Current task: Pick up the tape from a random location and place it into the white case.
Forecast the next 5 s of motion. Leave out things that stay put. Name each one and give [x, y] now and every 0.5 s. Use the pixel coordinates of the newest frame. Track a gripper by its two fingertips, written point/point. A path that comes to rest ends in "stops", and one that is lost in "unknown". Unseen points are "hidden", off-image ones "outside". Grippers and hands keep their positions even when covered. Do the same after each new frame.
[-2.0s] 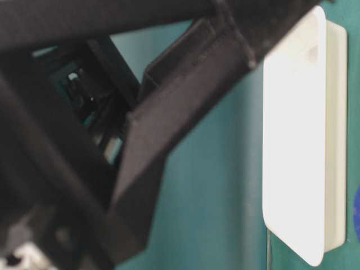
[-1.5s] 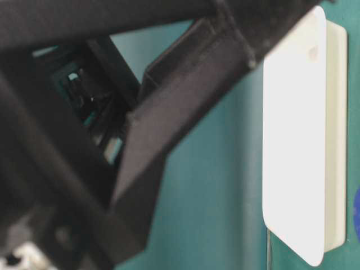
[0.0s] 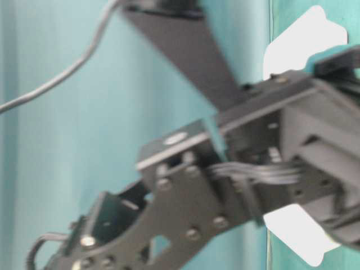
black tape roll: hidden hidden hidden hidden hidden hidden hidden [135, 48] [133, 63] [154, 59] [153, 80]
left gripper: outside outside outside outside outside outside outside [157, 31]/[149, 45] [156, 49]/[147, 62] [172, 52]/[164, 65] [165, 81]/[160, 89]

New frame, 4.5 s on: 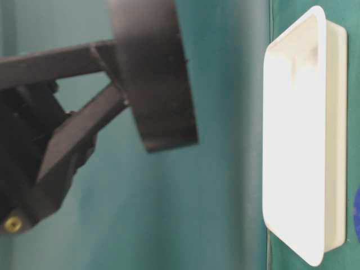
black tape roll: [154, 59] [153, 80] [152, 104] [152, 119] [156, 130] [159, 133] [160, 136] [171, 137] [212, 140] [264, 141] [291, 143]
left gripper: [172, 52]/[164, 65] [165, 81]/[160, 89] [159, 106]/[156, 112] [158, 120]/[155, 126] [163, 131]/[159, 138] [165, 135]/[161, 142] [166, 137]/[163, 144] [177, 138]/[172, 146] [218, 141]/[211, 150] [266, 141]/[257, 152] [286, 141]/[274, 156]

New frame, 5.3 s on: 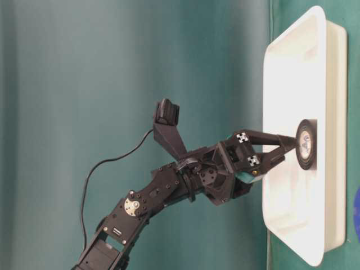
left gripper: [298, 142]/[285, 158] [275, 145]/[261, 162] [231, 148]/[222, 165] [237, 137]/[231, 144] [228, 152]/[224, 154] [174, 204]/[170, 203] [114, 255]/[110, 252] outside outside outside outside

